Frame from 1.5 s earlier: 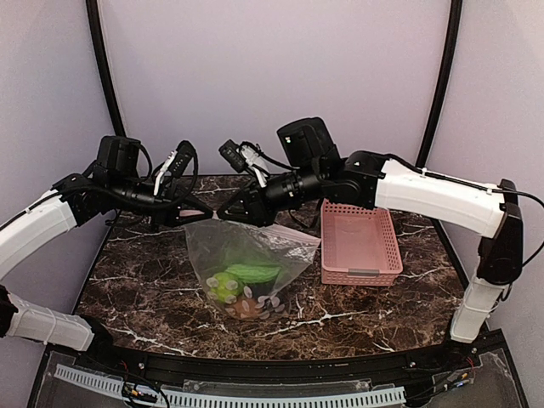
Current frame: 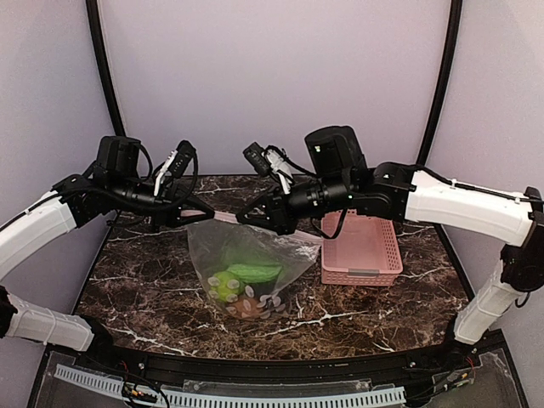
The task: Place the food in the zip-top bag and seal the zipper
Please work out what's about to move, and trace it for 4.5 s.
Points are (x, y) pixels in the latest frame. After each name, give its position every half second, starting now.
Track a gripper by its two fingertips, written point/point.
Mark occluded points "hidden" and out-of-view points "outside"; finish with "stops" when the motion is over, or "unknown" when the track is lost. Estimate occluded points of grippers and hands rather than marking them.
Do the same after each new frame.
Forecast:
clear zip-top bag with pink zipper: (248, 264) (249, 265) (249, 266) (245, 268) (239, 270) (235, 271) (234, 270) (231, 268) (228, 273) (228, 274)
green cucumber: (253, 273) (254, 273) (255, 275) (253, 277) (250, 279) (247, 280) (247, 280) (244, 277) (236, 280) (236, 280)
round lime-green fruit: (224, 286) (226, 287) (226, 289) (223, 288) (218, 286) (214, 285) (214, 284) (213, 284) (212, 290) (212, 290)
brown potato: (246, 307) (247, 307) (247, 310) (242, 311) (236, 311) (230, 312) (230, 311) (230, 309) (231, 313) (231, 314)
dark round food item: (271, 302) (272, 302) (272, 305) (268, 309) (263, 313) (258, 317) stops
robot's left gripper: (212, 211)/(212, 212) (212, 212)/(212, 212) (213, 214)/(212, 215) (212, 216)/(212, 217) (205, 208)/(205, 208) (205, 208)/(205, 208) (204, 207)/(204, 208) (201, 194)/(202, 210) (169, 156)/(183, 162) (103, 192)/(132, 186)
robot's right gripper: (240, 218)/(241, 216) (242, 219)/(244, 217) (245, 226)/(246, 224) (246, 231)/(248, 229) (275, 256)/(276, 254) (280, 262)/(281, 261) (286, 265)/(287, 264) (285, 271)/(300, 253) (322, 202)/(347, 198) (382, 197)/(410, 199)

